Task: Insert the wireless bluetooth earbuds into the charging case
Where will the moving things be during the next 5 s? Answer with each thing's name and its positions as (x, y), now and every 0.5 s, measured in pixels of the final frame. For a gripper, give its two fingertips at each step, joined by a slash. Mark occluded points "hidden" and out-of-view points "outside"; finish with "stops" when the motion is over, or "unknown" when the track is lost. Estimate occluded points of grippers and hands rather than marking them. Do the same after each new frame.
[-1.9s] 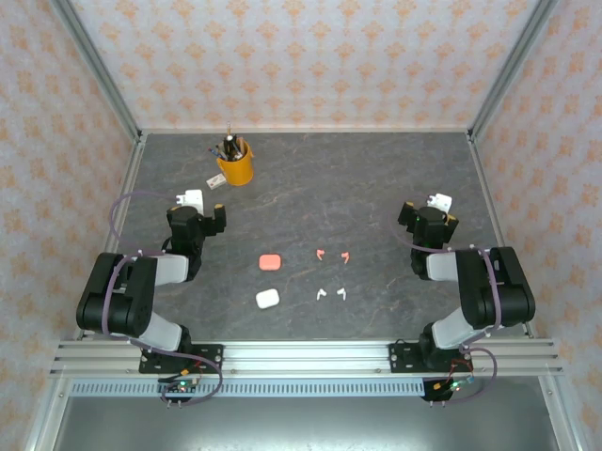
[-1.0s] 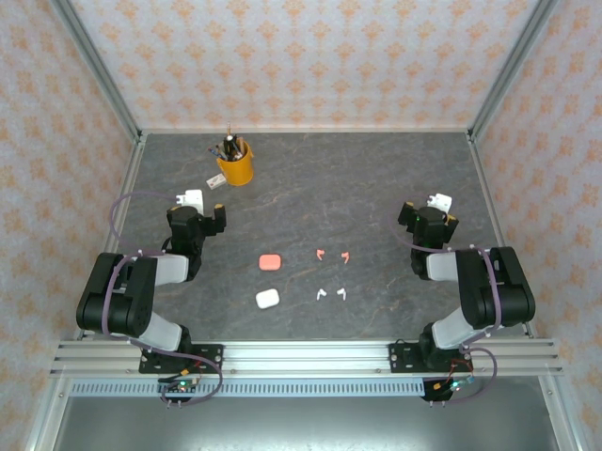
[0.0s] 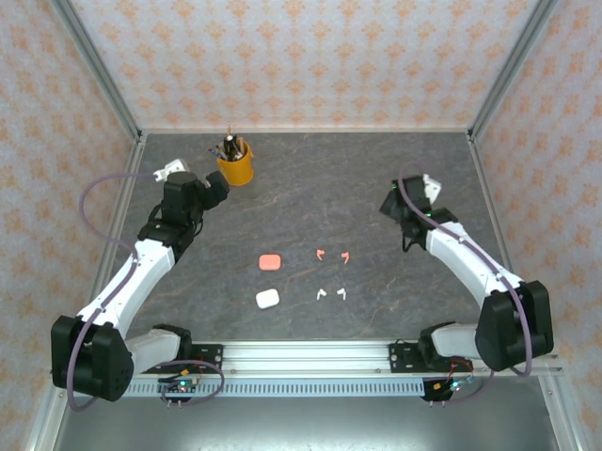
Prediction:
robot's left gripper: (185, 194)/(216, 178) (189, 220)/(215, 198) (175, 224)/(197, 198) (179, 224)/(199, 198) (182, 223)/(202, 197) (183, 223)/(203, 197) (182, 223)/(202, 197) (173, 225)/(191, 197) (173, 234)/(190, 205) (176, 243)/(194, 214) (179, 241)/(196, 213)
robot's right gripper: (395, 203)/(422, 217) (298, 238)/(327, 240) (261, 255)/(289, 254) (258, 262)/(286, 261) (259, 262)/(286, 260) stops

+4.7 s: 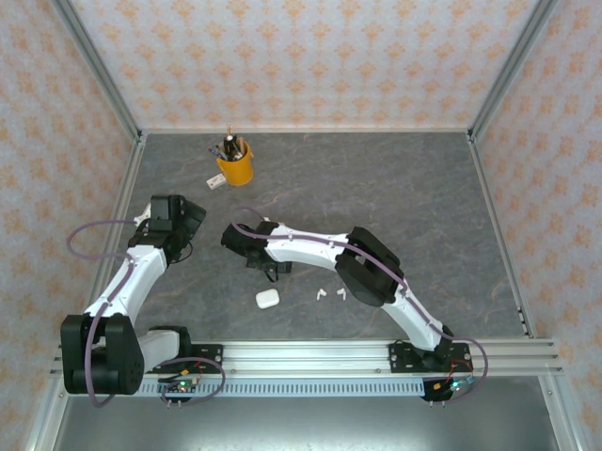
pink charging case: hidden hidden (293, 233) (294, 225) (298, 212) (294, 209) (294, 210) (295, 210) (296, 206) (297, 199) (297, 192)
robot's left gripper: (178, 243)/(195, 214) (182, 241)/(199, 213) (193, 236)/(211, 210) (220, 237)/(240, 216) (248, 227)/(267, 213) (269, 221)/(285, 212) (282, 217)/(295, 209) (287, 214)/(296, 208) (292, 211)/(297, 208) (293, 210)/(296, 208) (298, 195)/(301, 194)
robot's right gripper: (262, 260)/(284, 263) (264, 260)/(282, 261) (284, 235)/(301, 239) (295, 216)/(311, 223) (294, 204)/(309, 213) (288, 200)/(301, 212) (287, 202)/(299, 214) (288, 203)/(300, 215) (288, 201)/(300, 214) (290, 195)/(307, 213) (329, 183)/(346, 199)

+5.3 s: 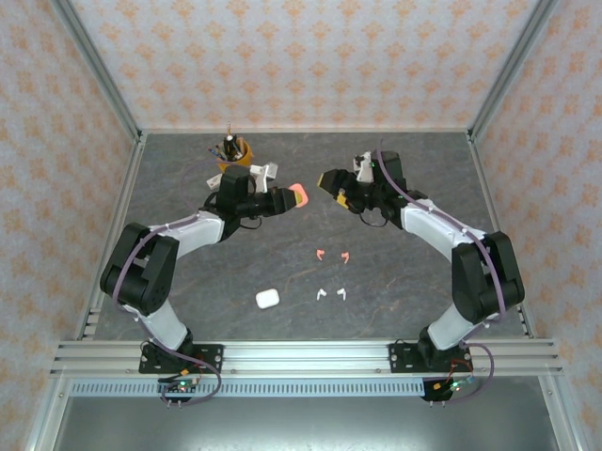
pink charging case: (297, 195) (299, 193) (298, 190) (297, 189) (298, 185) (298, 178) (297, 174) stops
robot's left gripper: (297, 199)/(300, 198) (298, 197)/(301, 196) (297, 196)/(300, 195) (297, 194)/(300, 194) (299, 189)/(301, 189) (299, 183)/(301, 183) (298, 178)/(300, 177) stops
robot's right gripper: (319, 184)/(333, 197) (304, 191)/(317, 201) (311, 189)/(324, 200) (316, 185)/(326, 196) (314, 179)/(320, 187) (311, 180)/(314, 187) (307, 175)/(308, 182) (307, 171)/(307, 177) (305, 170)/(305, 176) stops

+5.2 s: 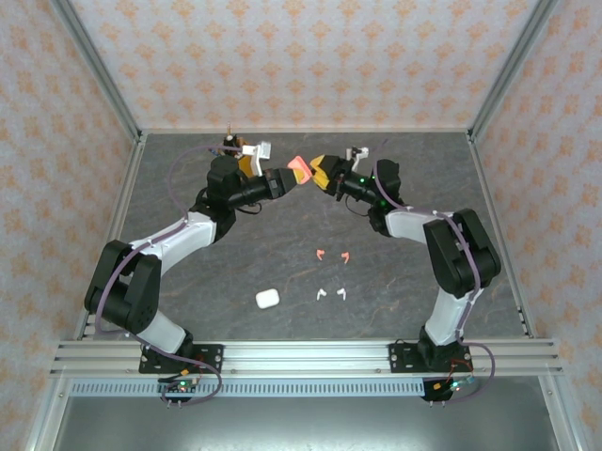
pink charging case: (299, 170) (301, 146) (301, 134) (301, 134) (301, 133) (301, 132) (312, 137) (318, 148) (316, 163) (315, 172) (314, 173)
robot's left gripper: (299, 174)/(301, 174) (301, 149)/(302, 149) (301, 140)/(302, 140) (301, 140)/(302, 140) (302, 140)/(303, 140) (302, 139)/(304, 139) (294, 153)/(308, 151) (262, 147)/(292, 149) (266, 160)/(295, 169) (295, 173)/(310, 180) (304, 177)/(314, 181)
robot's right gripper: (312, 163)/(311, 171) (329, 138)/(324, 156) (320, 135)/(316, 148) (312, 132)/(309, 142) (310, 135)/(308, 141) (309, 136)/(309, 138) (322, 141)/(322, 141) (329, 147)/(329, 147) (325, 164)/(325, 164) (323, 172)/(323, 172) (322, 172)/(322, 172)

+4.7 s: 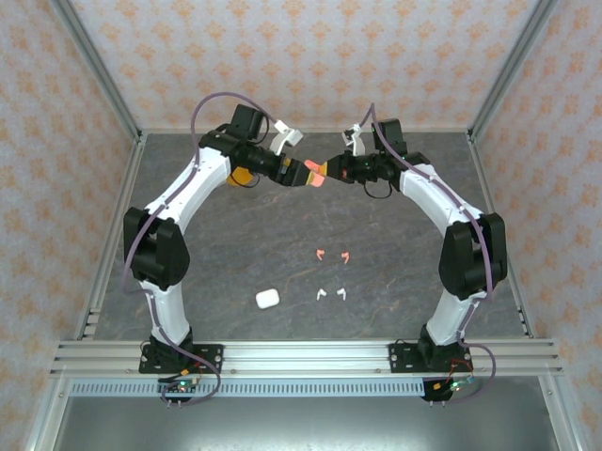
pink charging case: (314, 173) (314, 173) (314, 174) (314, 174) (314, 174) (313, 177) (292, 172) (275, 167) (266, 163) stops
robot's left gripper: (300, 174)/(312, 179) (306, 179)/(315, 183) (310, 178)/(316, 181) (313, 183)/(318, 185) (314, 182)/(318, 183) (315, 182)/(317, 183) (293, 178)/(297, 180) (272, 168)/(277, 170) (265, 171)/(271, 174) (268, 164)/(274, 167) (268, 162)/(274, 165)
robot's right gripper: (322, 172)/(322, 172) (322, 172)/(322, 172) (322, 173)/(322, 173) (322, 173)/(322, 173) (322, 173)/(322, 173) (320, 169)/(330, 174) (336, 178)/(355, 186) (325, 237)/(347, 238) (316, 247)/(336, 247) (315, 249)/(333, 249) (313, 247)/(329, 248)

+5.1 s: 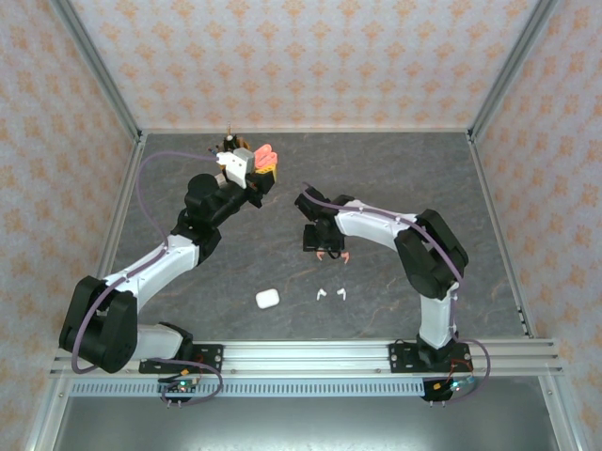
pink charging case: (266, 159) (266, 159) (266, 159) (266, 159) (266, 159) (266, 159) (270, 161) (284, 170) (295, 171) (305, 166) (304, 164)
robot's left gripper: (268, 162)/(274, 165) (268, 162)/(274, 165) (268, 162)/(274, 166) (268, 162)/(274, 165) (268, 162)/(274, 165) (268, 162)/(274, 165) (271, 162)/(277, 166) (288, 173)/(293, 178) (297, 172)/(302, 178) (309, 168)/(314, 174) (310, 165)/(315, 171)
robot's right gripper: (312, 247)/(328, 248) (314, 250)/(328, 251) (315, 251)/(327, 251) (316, 252)/(325, 252) (316, 252)/(324, 252) (318, 248)/(325, 248) (321, 226)/(328, 227) (330, 171)/(337, 172) (322, 148)/(328, 148) (315, 147)/(320, 146) (312, 151)/(317, 151)

